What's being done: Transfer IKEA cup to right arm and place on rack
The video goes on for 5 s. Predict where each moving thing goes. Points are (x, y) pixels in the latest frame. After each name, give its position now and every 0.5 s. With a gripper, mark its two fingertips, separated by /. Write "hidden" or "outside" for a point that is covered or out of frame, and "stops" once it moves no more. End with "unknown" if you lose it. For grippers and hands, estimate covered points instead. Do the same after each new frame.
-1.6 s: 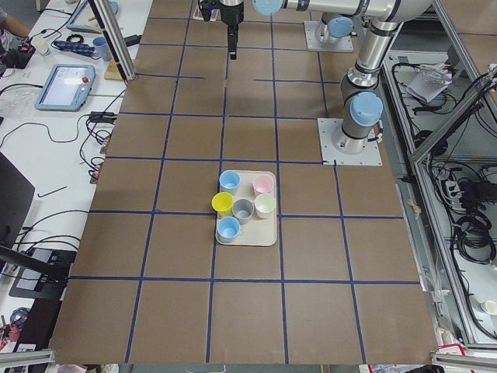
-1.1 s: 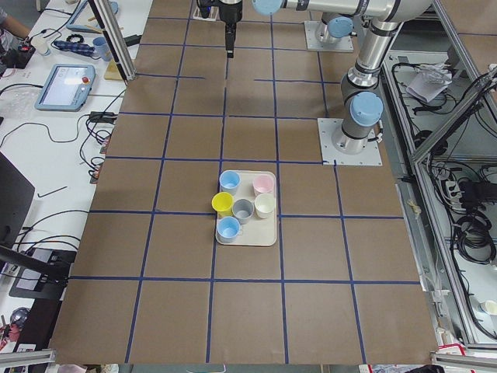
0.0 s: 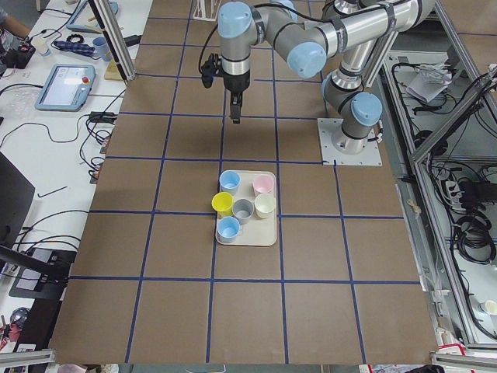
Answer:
robot's left gripper: (241, 137)/(242, 116) (249, 201)/(253, 177) (250, 230)/(254, 205) (247, 237)/(251, 214) (242, 237)/(247, 214) (240, 238)/(245, 215) (240, 236)/(245, 213) (240, 235)/(245, 212) (244, 233)/(248, 210) (243, 231)/(246, 213) (242, 228)/(244, 216)
robot's right gripper: outside outside outside outside outside outside stops

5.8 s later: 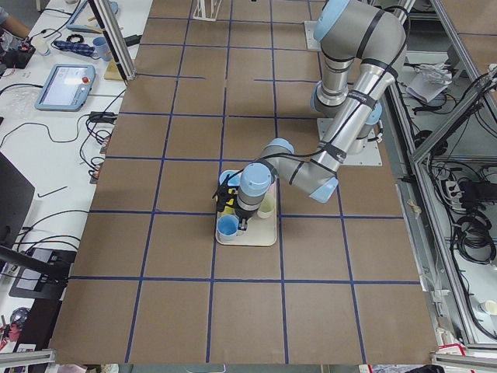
grey cup: hidden hidden (242, 223) hidden hidden hidden (233, 42) (236, 25) (238, 10) (238, 1) hidden
robot's left gripper: (243, 223)/(243, 220) (245, 218)/(245, 217) (246, 222)/(246, 222) (255, 211)/(256, 210) (247, 153)/(247, 152) (234, 93)/(234, 92) (232, 55)/(232, 54) (235, 32)/(235, 31) (237, 19)/(237, 18) (236, 9)/(236, 8) (238, 3)/(238, 2)
robot's right gripper: outside/(254, 1) outside/(254, 1) outside/(254, 1) outside outside outside outside/(246, 2) outside/(245, 1) outside/(244, 5) outside/(242, 5) outside/(242, 0)

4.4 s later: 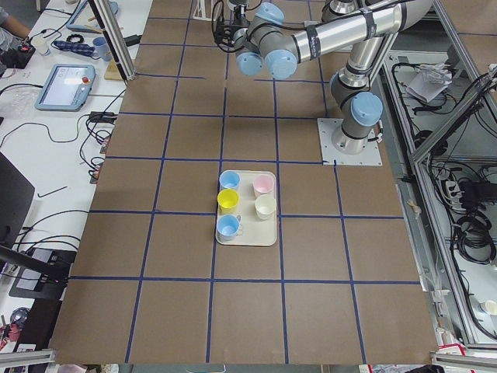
robot's left gripper: (236, 10)/(236, 9) (237, 4)/(237, 3) (238, 2)/(238, 1) (239, 1)/(239, 0) (237, 8)/outside (235, 15)/outside (238, 24)/outside (242, 32)/(242, 4) (244, 50)/(243, 24) (237, 67)/(237, 48) (227, 64)/(227, 49)
robot's right gripper: outside/(243, 8) outside/(241, 0) outside outside outside outside outside outside/(239, 2) (231, 0)/(238, 5) outside outside

